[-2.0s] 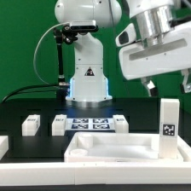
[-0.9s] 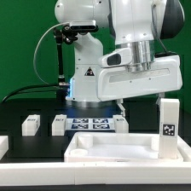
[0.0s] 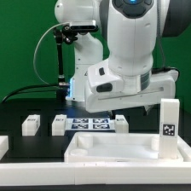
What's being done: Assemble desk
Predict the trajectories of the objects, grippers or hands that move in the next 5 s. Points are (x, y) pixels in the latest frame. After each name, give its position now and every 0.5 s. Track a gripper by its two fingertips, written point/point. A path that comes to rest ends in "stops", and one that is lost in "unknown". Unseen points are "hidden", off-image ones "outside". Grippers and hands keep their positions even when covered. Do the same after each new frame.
white desk leg with marker tags: (121, 124) (121, 124) (121, 124) (120, 124) (120, 121) (118, 113) (113, 100) (113, 85) (104, 83) (97, 100) (90, 109)
robot gripper: (113, 119)/(145, 115) (109, 124)/(141, 121) (107, 125)/(138, 123) (109, 126)/(133, 124) (113, 123)/(128, 122) (110, 113)/(126, 112) (104, 96)/(121, 95) (102, 79)/(121, 78) (88, 67)/(110, 65) (83, 80)/(107, 78) (77, 89)/(102, 89)

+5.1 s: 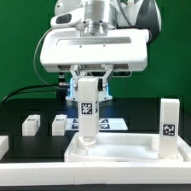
white desk leg with marker tags: (88, 111) (73, 111) (77, 116) (78, 121) (78, 123) (78, 123) (78, 123) (78, 123) (78, 123) (80, 123) (84, 123)
white desk top: (123, 149) (123, 149) (123, 149) (122, 149) (122, 149) (122, 149) (122, 149) (122, 149) (122, 149) (123, 149) (127, 148)
robot gripper: (76, 91)/(101, 91) (61, 91)/(86, 91) (66, 96)/(90, 96) (67, 100)/(91, 101) (65, 101)/(93, 103) (63, 101)/(97, 103) (60, 101)/(100, 102) (60, 103)/(100, 103) (62, 105)/(99, 104) (65, 106)/(95, 105) (75, 105)/(90, 107)

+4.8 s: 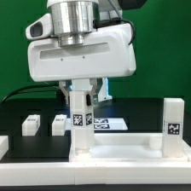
white desk leg with marker tags: (82, 123) (87, 124) (87, 125) (87, 125) (87, 125) (84, 126) (84, 126) (85, 126) (87, 127) (87, 127) (86, 127)
robot gripper: (70, 105)/(90, 105) (83, 105)/(90, 109) (86, 105)/(90, 110) (77, 108)/(100, 108) (67, 112)/(106, 110) (70, 113)/(96, 112) (78, 112)/(94, 115) (87, 112)/(93, 117) (86, 112)/(101, 117) (82, 113)/(100, 116) (77, 113)/(97, 116)

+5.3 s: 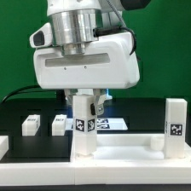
robot gripper: (75, 113)/(95, 115) (81, 112)/(92, 116) (84, 112)/(93, 117) (76, 115)/(100, 118) (69, 116)/(101, 116) (69, 113)/(93, 114) (73, 113)/(89, 116) (80, 113)/(87, 119) (76, 114)/(94, 119) (63, 115)/(101, 115) (64, 116)/(95, 115)

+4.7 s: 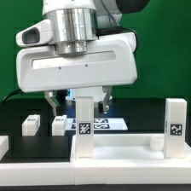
white desk leg with marker tags: (85, 129) (82, 129) (81, 129) (85, 129) (85, 129) (85, 129) (85, 129) (84, 129) (83, 129) (78, 130) (75, 130)
white desk top: (128, 149) (128, 149) (127, 149) (127, 149) (127, 149) (127, 149) (127, 149) (127, 149) (127, 149) (125, 148) (121, 147)
robot gripper: (58, 115)/(102, 113) (68, 116)/(90, 115) (72, 114)/(82, 118) (72, 114)/(82, 119) (70, 113)/(84, 120) (69, 113)/(94, 119) (67, 114)/(107, 114) (63, 115)/(105, 113) (68, 115)/(97, 114) (65, 116)/(89, 116) (61, 117)/(84, 117)

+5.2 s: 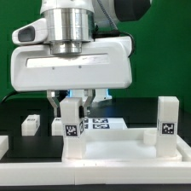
white desk leg with marker tags: (73, 130) (76, 130) (82, 130) stops
white desk top: (120, 146) (123, 146) (128, 147) (128, 149) (128, 149) (128, 149) (128, 149) (128, 149) (128, 149) (128, 148) (128, 147)
robot gripper: (59, 117)/(82, 118) (62, 117)/(84, 118) (69, 117)/(88, 119) (78, 115)/(84, 120) (83, 114)/(88, 120) (75, 114)/(98, 118) (67, 115)/(107, 115) (70, 114)/(102, 115) (76, 113)/(91, 117) (84, 113)/(85, 118) (89, 113)/(82, 118)

